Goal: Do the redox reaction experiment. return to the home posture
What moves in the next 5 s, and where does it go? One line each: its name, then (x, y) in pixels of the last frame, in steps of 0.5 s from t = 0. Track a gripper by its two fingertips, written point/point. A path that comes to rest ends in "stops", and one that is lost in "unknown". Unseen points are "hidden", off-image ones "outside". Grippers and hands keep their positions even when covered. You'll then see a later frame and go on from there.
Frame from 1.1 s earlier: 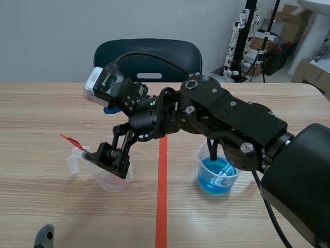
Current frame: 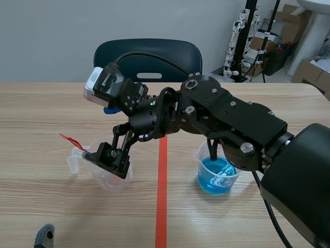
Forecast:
red-tipped metal spatula: (90, 157) (86, 155) (81, 155) (76, 158) stops
robot's left gripper: outside/(37, 226) outside/(30, 246) outside/(12, 215) outside/(39, 169) outside/(32, 139) (14, 100)/(61, 152) (0, 112)/(53, 161) stops
robot's right gripper: (88, 151)/(108, 110) (86, 150)/(106, 109) (47, 126)/(75, 79) (32, 62)/(71, 7) (139, 56)/(173, 13) (197, 79)/(233, 37) (251, 85)/(297, 45) (279, 122)/(328, 83) (291, 141)/outside (278, 140)/(327, 94) (266, 153)/(312, 105)

